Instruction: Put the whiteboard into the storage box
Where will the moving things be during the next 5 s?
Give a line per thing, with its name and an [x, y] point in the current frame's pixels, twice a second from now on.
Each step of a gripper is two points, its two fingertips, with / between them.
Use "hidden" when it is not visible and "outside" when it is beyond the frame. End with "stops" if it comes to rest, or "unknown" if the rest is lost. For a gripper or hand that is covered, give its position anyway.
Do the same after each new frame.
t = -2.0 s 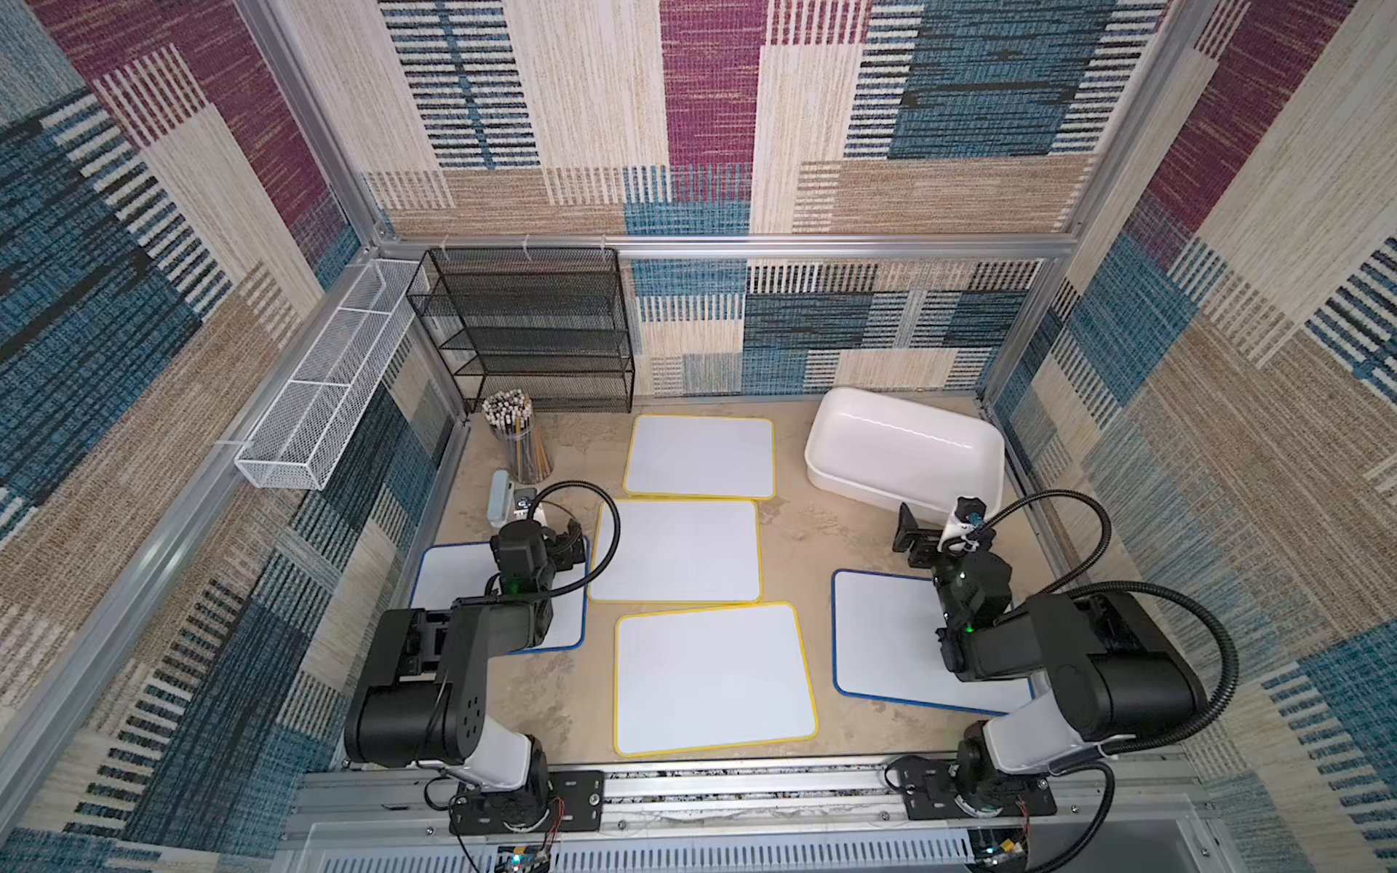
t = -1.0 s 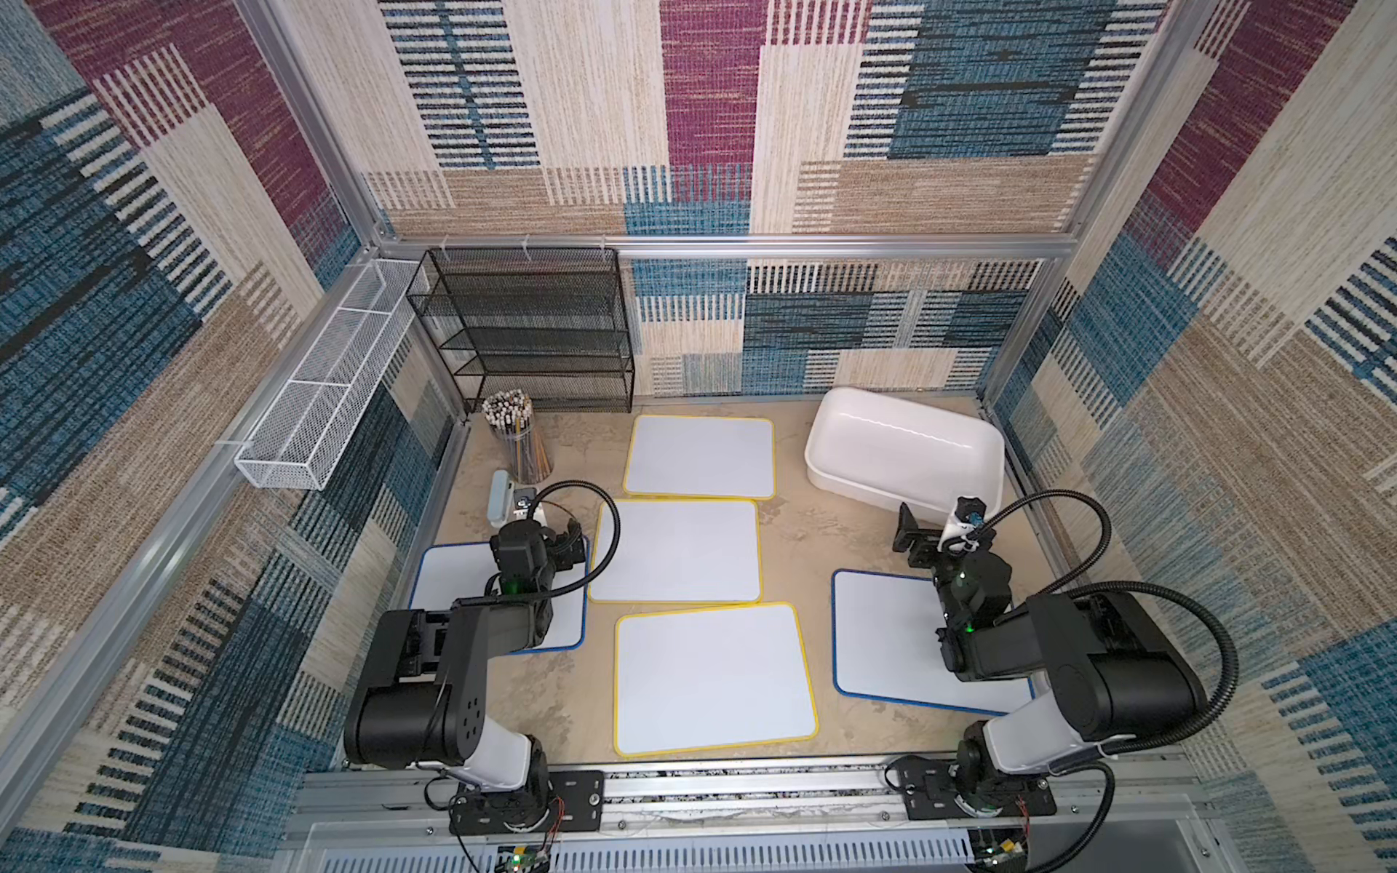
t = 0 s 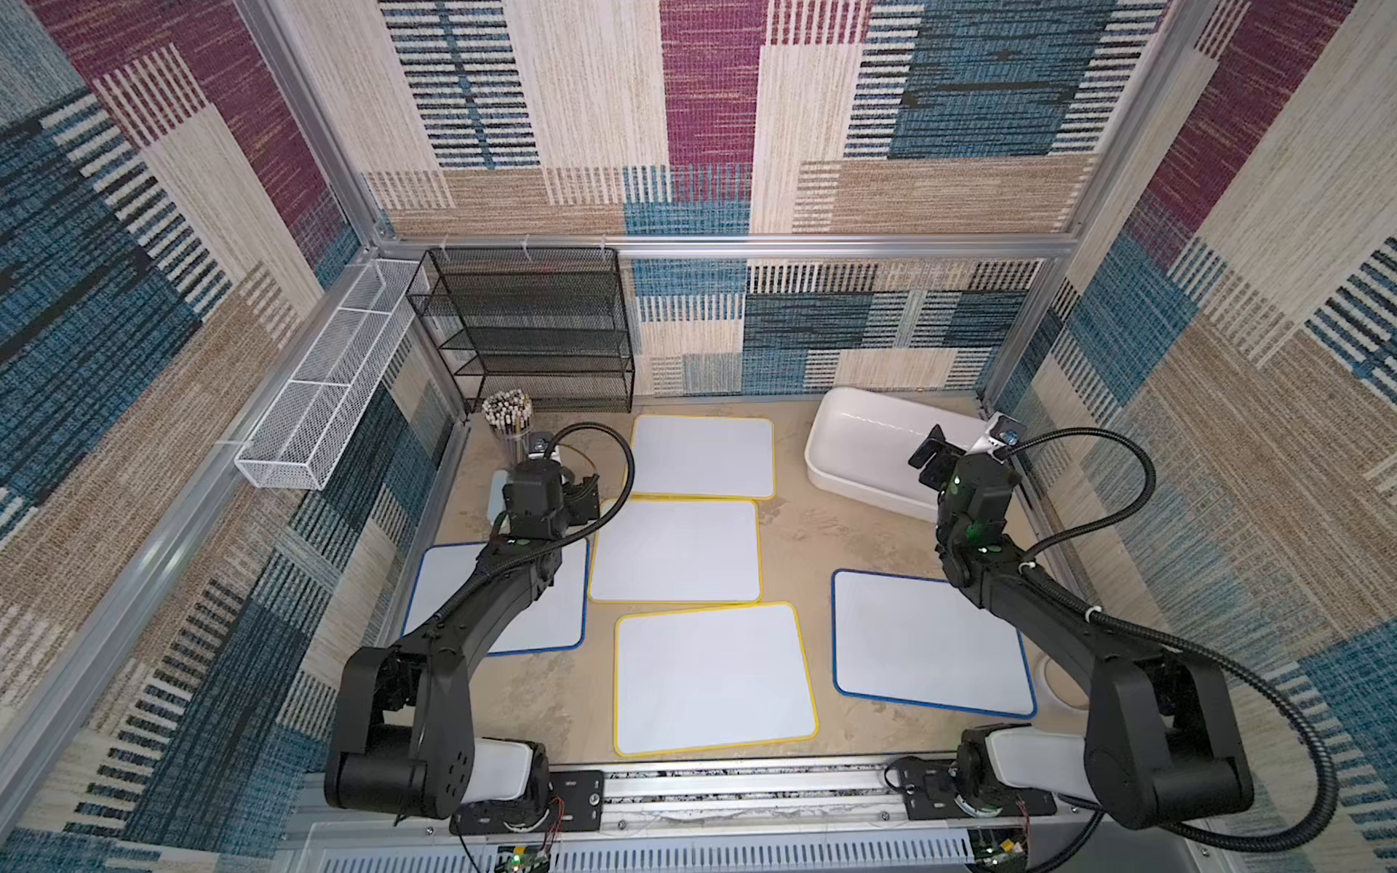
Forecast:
robot's left gripper: [532, 484]/[587, 479] [576, 484]/[626, 484] [584, 526]/[637, 524] [592, 538]/[642, 529] [587, 541]/[636, 530] [589, 539]/[636, 528] [596, 540]/[642, 530] [601, 535]/[647, 526] [611, 537]/[657, 533] stops
robot's right gripper: [936, 427]/[991, 454] [780, 490]/[833, 501] [714, 542]/[764, 546] [721, 555]/[771, 560] [722, 553]/[771, 558] [724, 553]/[773, 560] [725, 550]/[773, 559] [725, 548]/[773, 557] [721, 537]/[768, 547] [729, 520]/[769, 543] [744, 510]/[769, 546]

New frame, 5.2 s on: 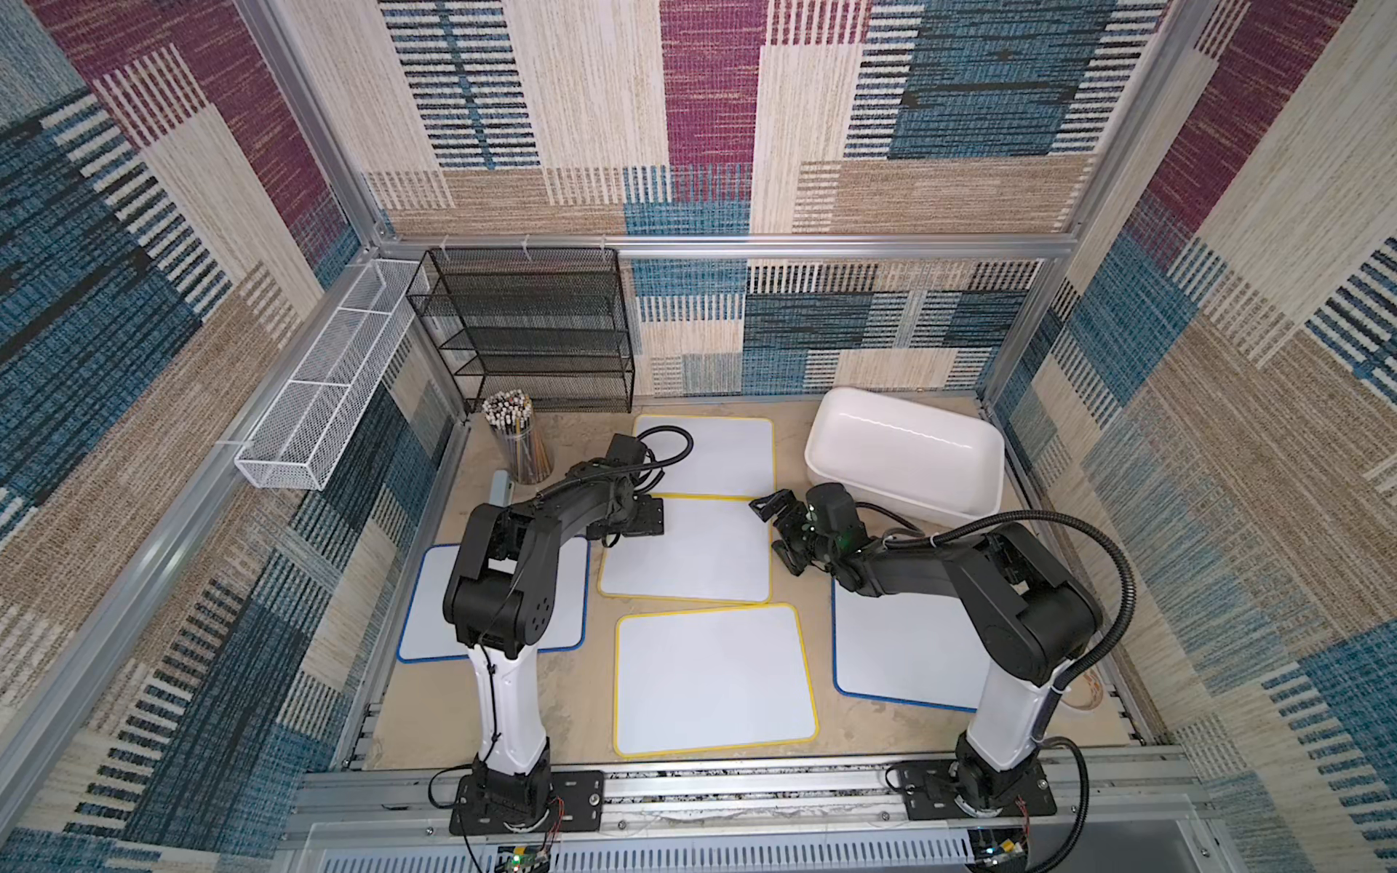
robot's right gripper: [748, 508]/[769, 548] [750, 509]/[767, 550] [746, 513]/[781, 540] [745, 528]/[791, 546] [727, 528]/[774, 545] [736, 534]/[772, 565] [747, 523]/[771, 562] [738, 498]/[753, 535] [742, 479]/[773, 508] [743, 534]/[787, 559] [743, 530]/[789, 555]

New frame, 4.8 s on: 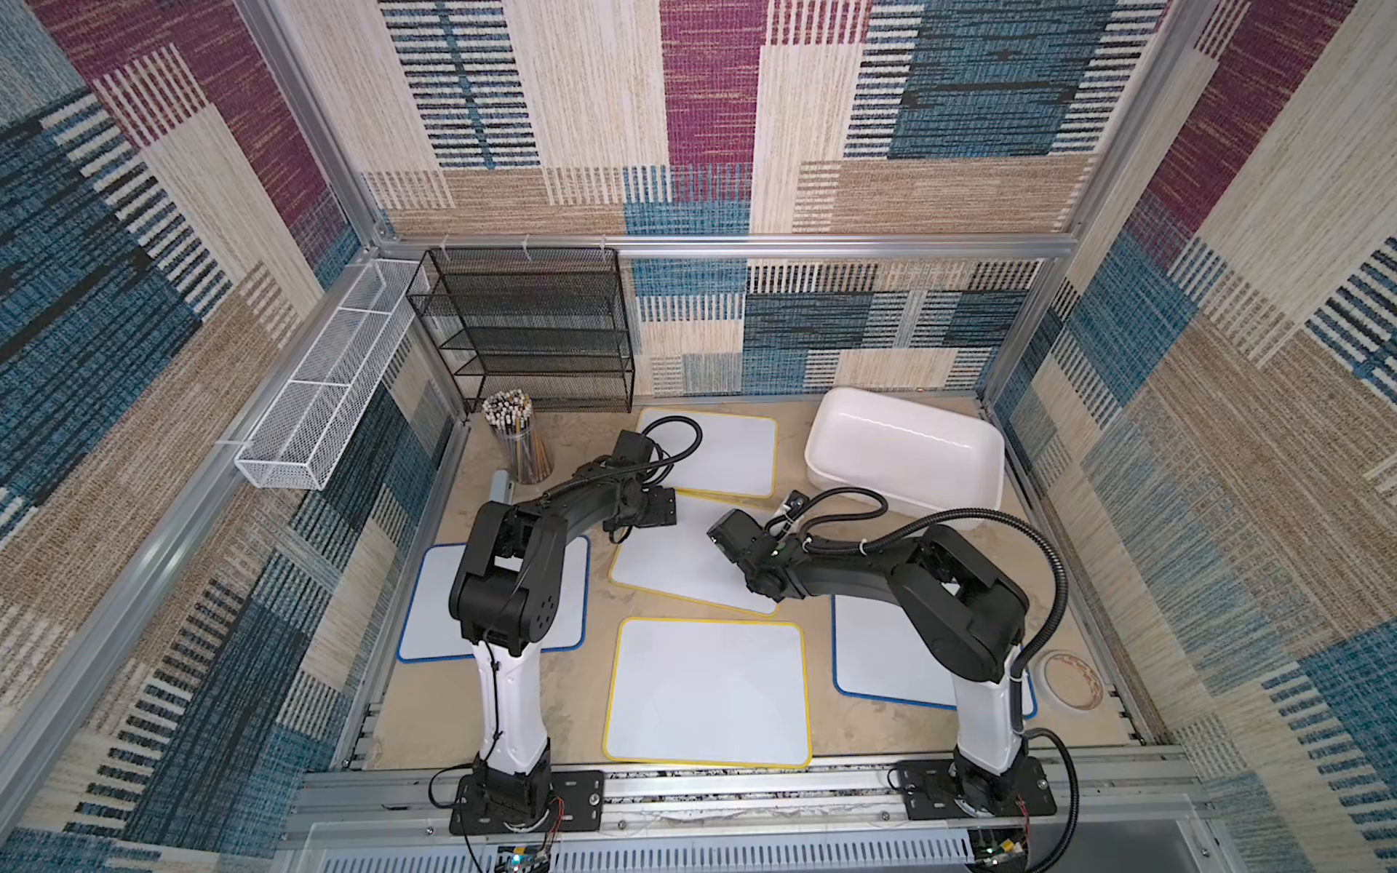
small yellow-framed whiteboard: [698, 550] [698, 546] [697, 544] [695, 547] [696, 543] [700, 536] [715, 536] [740, 543] [747, 546] [747, 546] [736, 543]
robot's left gripper: [630, 528]/[672, 523] [630, 528]/[673, 523] [629, 525]/[672, 520] [627, 524]/[670, 519] [627, 523]/[669, 519] [628, 524]/[670, 518] [636, 532]/[677, 521] [658, 540]/[695, 525] stops
robot's right gripper: [744, 530]/[788, 557] [736, 529]/[784, 548] [745, 518]/[780, 548] [758, 512]/[777, 553] [757, 504]/[778, 546] [752, 490]/[782, 524] [748, 494]/[792, 516] [755, 512]/[805, 522] [775, 523]/[826, 536] [786, 533]/[837, 545] [772, 526]/[822, 536]

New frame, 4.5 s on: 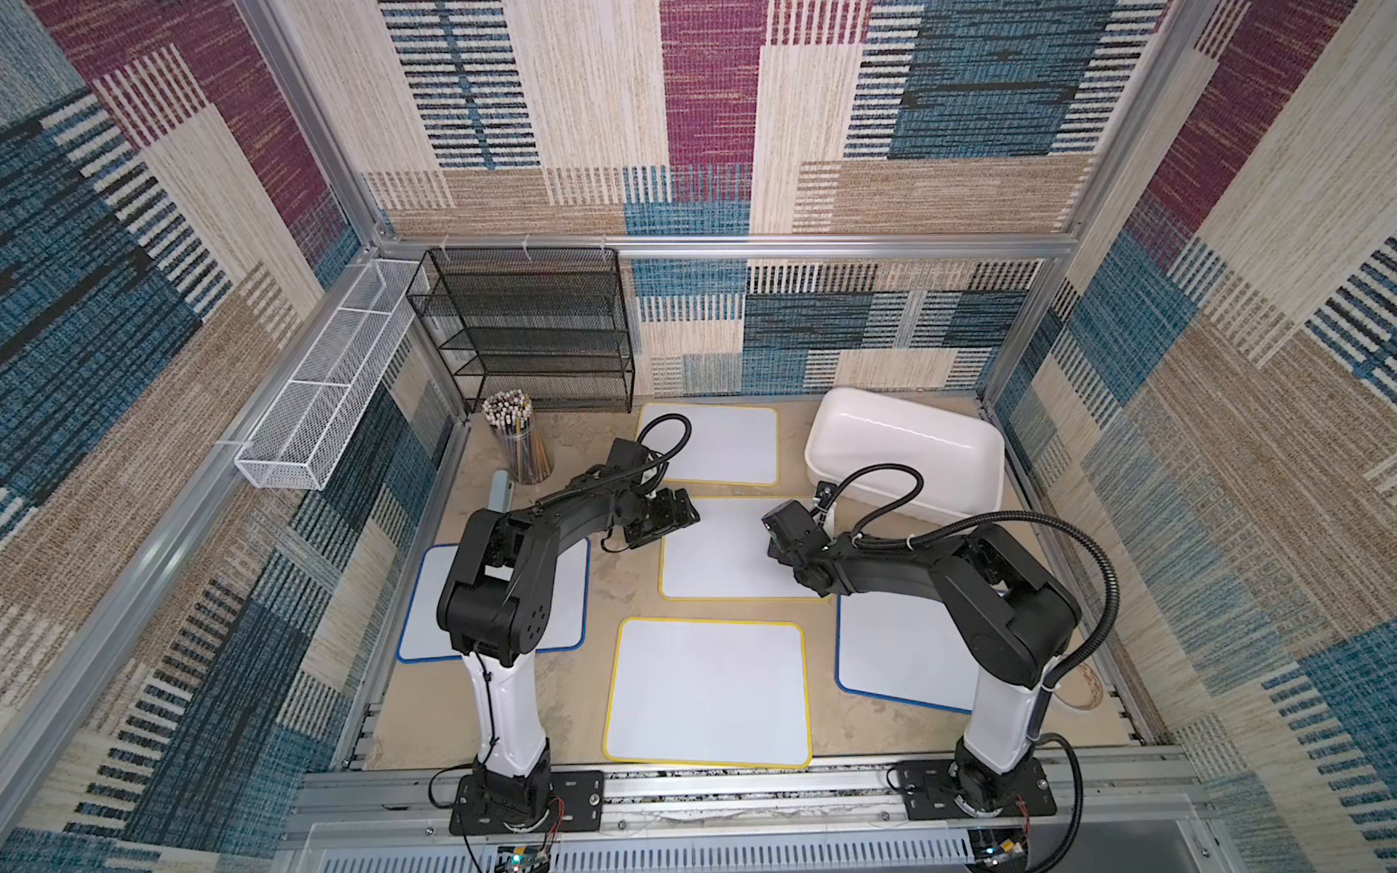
small yellow-framed whiteboard: [747, 546] [736, 543] [725, 540] [719, 537] [712, 541] [707, 549] [709, 547] [718, 542] [736, 550] stops
robot's left gripper: [660, 542]/[697, 526] [659, 542]/[696, 526] [649, 530]/[687, 517] [645, 526]/[683, 514] [639, 524]/[678, 513] [637, 524]/[676, 513] [637, 523]/[676, 512] [650, 530]/[688, 518] stops
robot's right gripper: [786, 533]/[837, 545] [772, 526]/[822, 536] [754, 535]/[804, 539] [762, 516]/[799, 537] [770, 509]/[793, 543] [777, 516]/[789, 559] [776, 502]/[792, 542] [768, 508]/[790, 545] [764, 497]/[798, 527] [777, 530]/[824, 551] [774, 532]/[822, 552]

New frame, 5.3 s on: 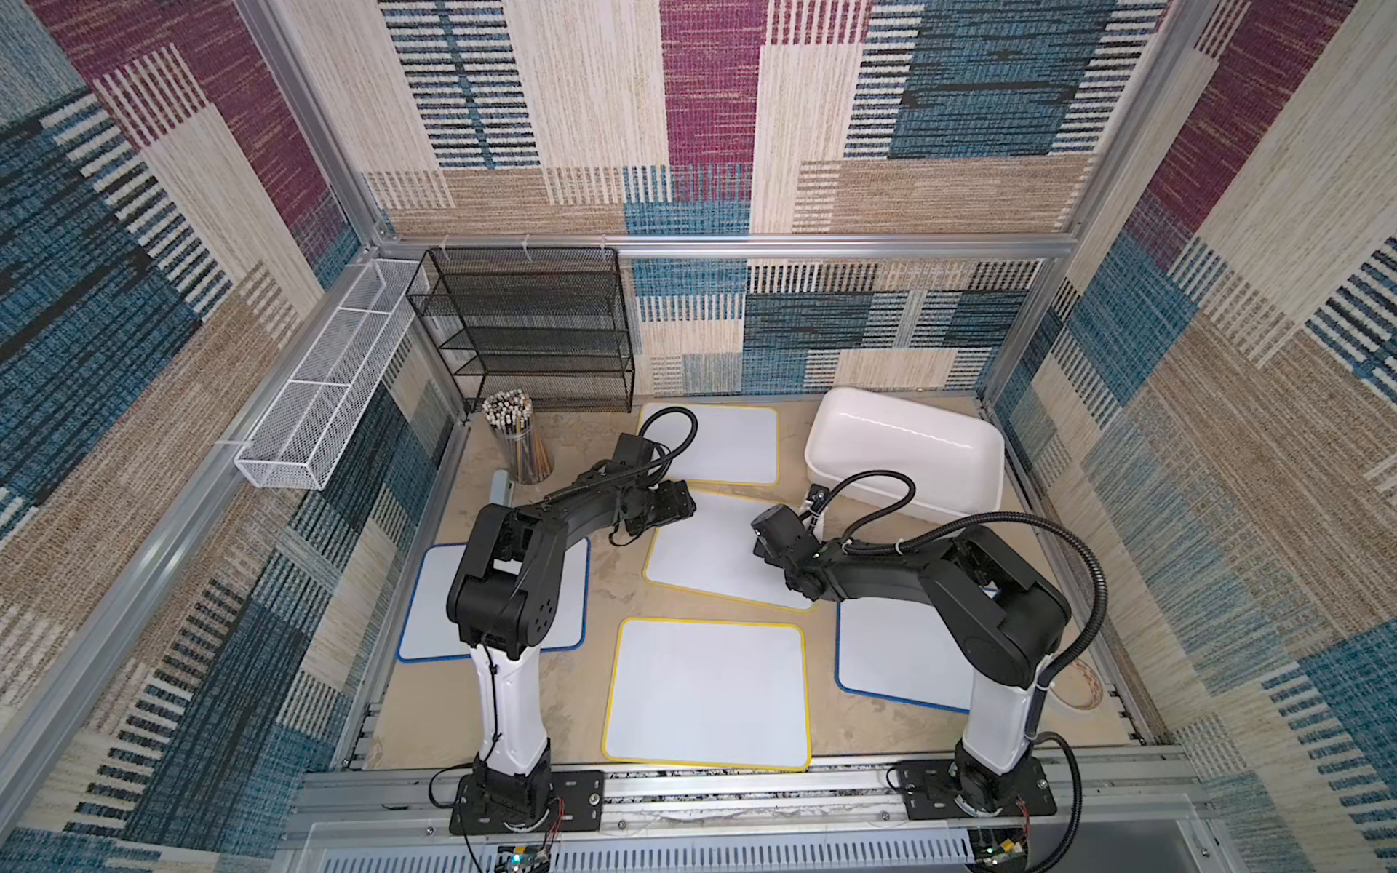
small yellow-framed whiteboard: [733, 548] [725, 548] [721, 553] [727, 553] [734, 545] [745, 532] [759, 513] [820, 440] [897, 415] [926, 425] [905, 439]
robot's left gripper: [659, 530]/[696, 517] [654, 522]/[691, 511] [651, 521]/[689, 510] [662, 524]/[699, 512] [665, 525]/[702, 513] [667, 529]/[704, 517] [651, 557]/[690, 542] [652, 544]/[695, 533] [681, 523]/[726, 529] [694, 514]/[739, 526] [696, 517]/[740, 529]
robot's right gripper: [766, 533]/[816, 550] [770, 523]/[804, 554] [781, 524]/[797, 566] [779, 509]/[786, 550] [786, 516]/[793, 534] [797, 524]/[799, 528] [810, 487]/[813, 489] [875, 397]/[877, 399] [965, 395]/[967, 398] [983, 401]/[985, 403] [960, 420]/[962, 422]

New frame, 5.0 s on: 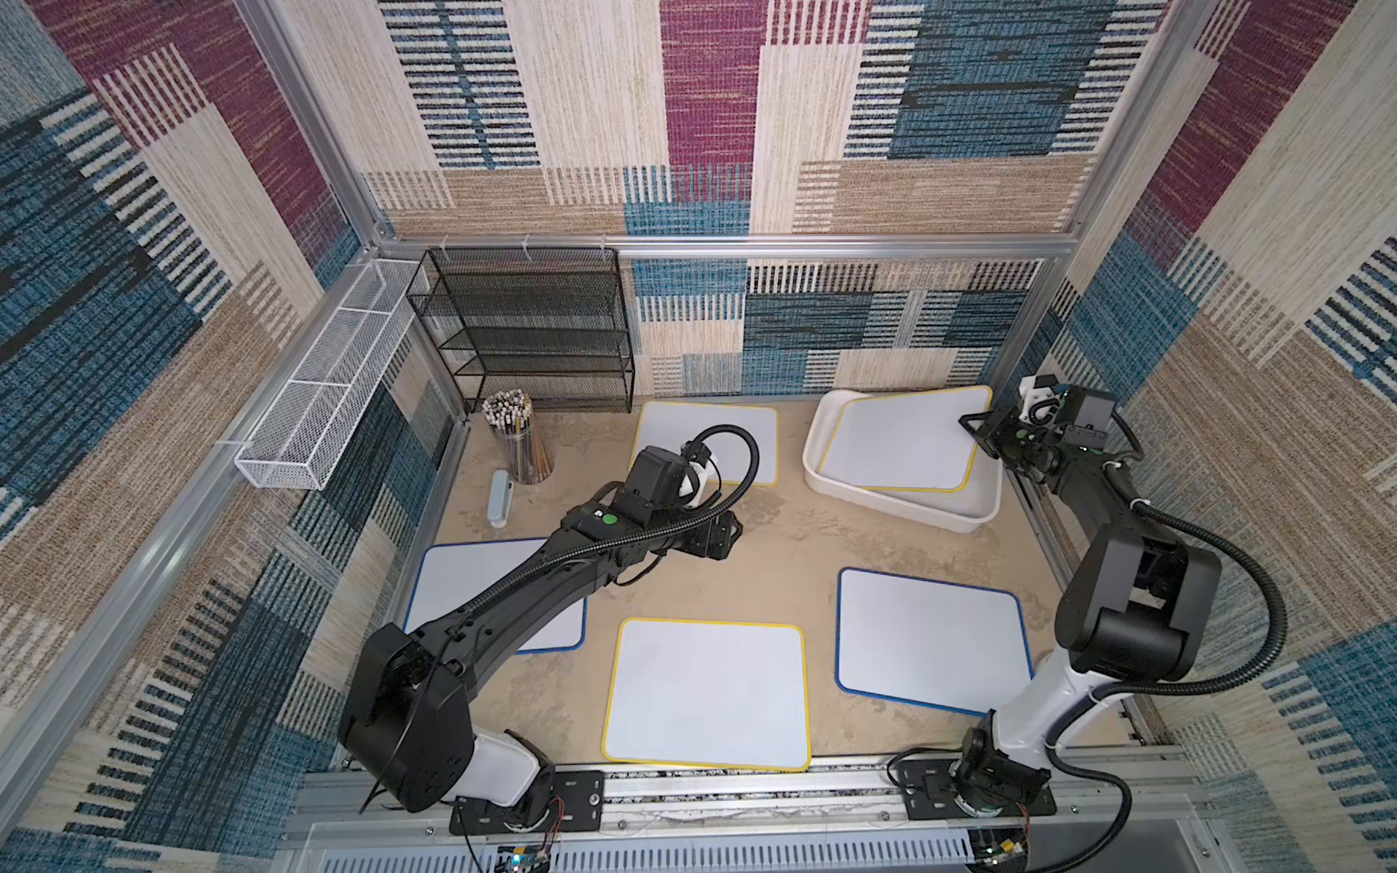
small yellow-framed whiteboard: [906, 439] [891, 450] [884, 463] stops
large yellow-framed whiteboard: [709, 692] [709, 692] [709, 692] [709, 692] [709, 692] [709, 692] [709, 692] [723, 653] [733, 622] stops
robot's left gripper: [696, 517]/[740, 528] [697, 519]/[741, 530] [700, 522]/[743, 533] [697, 524]/[741, 533] [668, 575]/[717, 569] [679, 641]/[729, 618] [671, 641]/[716, 615] [697, 590]/[741, 574] [768, 559]/[811, 550] [686, 581]/[732, 564] [634, 656]/[678, 624]
robot's right gripper: [961, 418]/[963, 420] [949, 433]/[951, 436] [948, 444]/[956, 458] [965, 434]/[989, 462] [918, 411]/[962, 436] [863, 445]/[913, 458] [834, 469]/[884, 475] [837, 478]/[887, 485] [846, 479]/[897, 486] [814, 498]/[863, 498] [753, 558]/[796, 550]

